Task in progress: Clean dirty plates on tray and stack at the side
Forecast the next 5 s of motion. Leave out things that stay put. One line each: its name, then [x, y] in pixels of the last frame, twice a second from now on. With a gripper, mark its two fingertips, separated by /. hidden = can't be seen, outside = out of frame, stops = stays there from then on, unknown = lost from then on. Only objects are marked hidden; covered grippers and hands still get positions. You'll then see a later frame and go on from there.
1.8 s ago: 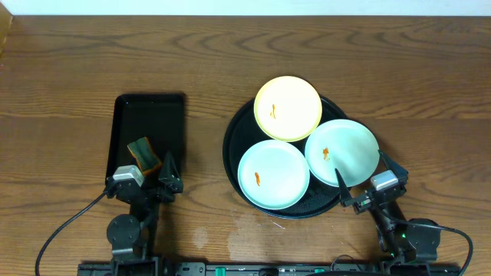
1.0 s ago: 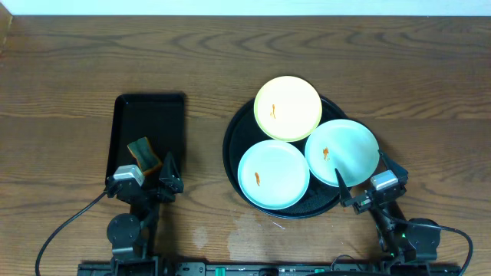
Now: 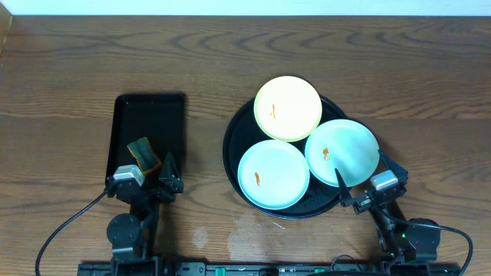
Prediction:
robot's left gripper: [136, 159]/[170, 155] [136, 159]/[170, 155] [136, 159]/[170, 155] [136, 159]/[170, 155] [136, 159]/[170, 155] [134, 159]/[169, 155] [142, 157]/[177, 156] [122, 139]/[161, 136] [94, 130]/[131, 115] [119, 148]/[150, 132] [128, 164]/[151, 150]

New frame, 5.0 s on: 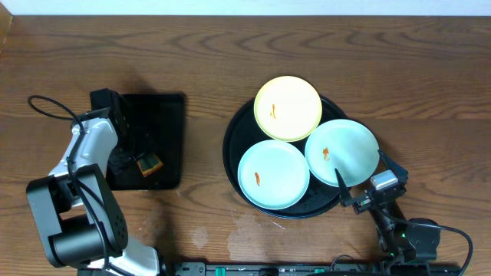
green and orange sponge: [145, 157] [145, 157] [146, 159] [139, 144] [126, 111] [126, 121] [137, 146] [165, 152] [205, 151] [227, 157] [246, 163]
robot's left gripper: [128, 164]/[151, 150] [131, 162]/[152, 149] [141, 162]/[149, 157] [132, 138]/[134, 137] [137, 144]/[138, 143] [128, 132]/[129, 131] [118, 108]/[119, 107] [111, 107]/[113, 106] [196, 151]/[198, 151] [234, 154]/[236, 154] [258, 166]/[262, 166]

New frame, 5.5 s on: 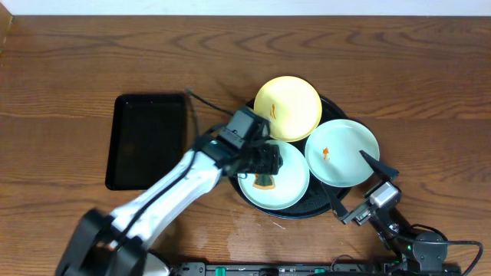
green and orange sponge: [264, 170] [264, 170] [264, 170] [264, 170] [265, 171] [266, 173] [266, 173] [265, 174] [255, 166] [249, 164] [248, 164]
mint green plate: [273, 174] [273, 174] [273, 174] [273, 174] [275, 174] [277, 175] [277, 175] [276, 175] [265, 170] [259, 169] [257, 168]
mint green plate: [342, 153] [342, 153] [342, 153] [342, 153] [343, 152] [344, 150] [344, 150] [344, 150] [341, 156] [338, 159] [337, 162]
robot's left gripper: [260, 163]/[282, 164] [161, 152]/[183, 138] [148, 158]/[171, 140] [148, 160]/[172, 142] [148, 160]/[172, 142] [148, 160]/[172, 142] [148, 160]/[172, 142] [148, 161]/[172, 143] [170, 162]/[195, 151] [212, 164]/[237, 162] [229, 166]/[253, 169]
robot's right gripper: [323, 181]/[359, 153] [323, 155]/[353, 121] [289, 129]/[314, 119] [263, 129]/[283, 123] [275, 155]/[292, 150] [278, 146]/[294, 139] [286, 155]/[299, 147] [290, 157]/[302, 151] [293, 156]/[293, 156] [288, 156]/[288, 156] [285, 154]/[286, 154]

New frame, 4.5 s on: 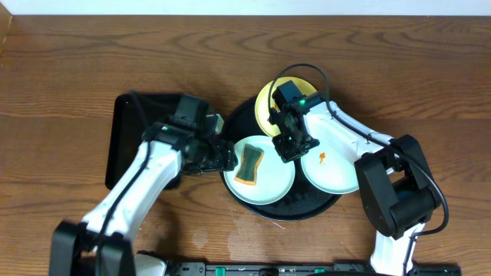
green and orange sponge: [249, 164] [248, 164] [248, 164] [248, 164] [251, 165] [250, 166] [249, 166] [249, 166] [244, 163] [238, 160] [242, 160]
robot's left gripper: [212, 164]/[237, 162] [229, 166]/[253, 169] [230, 161]/[252, 166] [239, 166]/[257, 172] [247, 167]/[249, 168] [253, 165]/[254, 165] [237, 167]/[264, 170] [252, 169]/[255, 170] [258, 167]/[260, 167] [239, 161]/[240, 161] [227, 149]/[229, 150]

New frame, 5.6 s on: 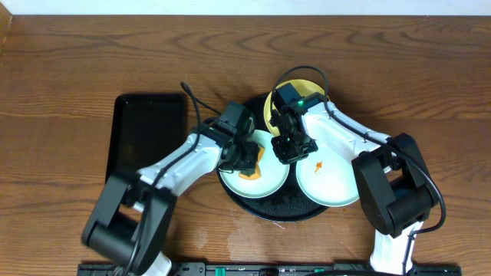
green and orange sponge: [250, 162] [232, 154] hidden hidden [140, 134] stops
mint green plate: [254, 163] [246, 160] [243, 162] [242, 161] [249, 142] [274, 131] [265, 126] [266, 123] [258, 125] [302, 96] [364, 90]
mint green plate: [333, 172] [323, 177] [322, 177] [328, 175] stops
robot's left gripper: [250, 163]/[252, 163] [218, 152]/[220, 152] [203, 123]/[205, 123] [155, 121]/[157, 121] [131, 134]/[133, 133] stops
robot's right gripper: [284, 161]/[288, 160] [281, 161]/[284, 160] [281, 161]/[281, 161] [267, 150]/[267, 150] [279, 120]/[279, 120] [295, 104]/[295, 104] [274, 107]/[274, 107] [277, 104]/[277, 104] [284, 108]/[284, 108] [339, 88]/[339, 88] [407, 94]/[407, 94]

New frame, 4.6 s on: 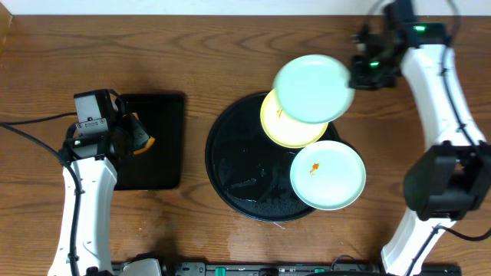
green and orange sponge: [140, 134] [140, 134] [140, 133] [140, 133] [140, 133] [140, 133] [140, 133] [142, 131] [157, 123] [181, 123] [229, 128]
mint green plate: [314, 89] [372, 94] [394, 107] stops
yellow plate: [295, 114] [295, 114] [295, 114] [295, 114] [295, 114] [288, 116] [279, 122] [269, 127] [250, 133] [249, 136] [255, 144]
robot's left gripper: [133, 134]/[135, 133] [133, 134]/[135, 133] [133, 133]/[134, 132] [133, 133]/[134, 132] [133, 133]/[134, 132] [133, 133]/[134, 132] [133, 133]/[134, 132] [134, 131]/[136, 130] [153, 123]/[155, 122] [176, 123]/[178, 122] [225, 128]/[227, 128]
robot's right gripper: [358, 84]/[358, 84] [421, 101]/[421, 101] [406, 106]/[430, 128] [314, 106]/[343, 114] [311, 107]/[332, 110] [312, 110]/[323, 110] [300, 121]/[313, 121] [297, 125]/[301, 125] [278, 134]/[285, 133] [280, 133]/[280, 133] [287, 138]/[287, 138]

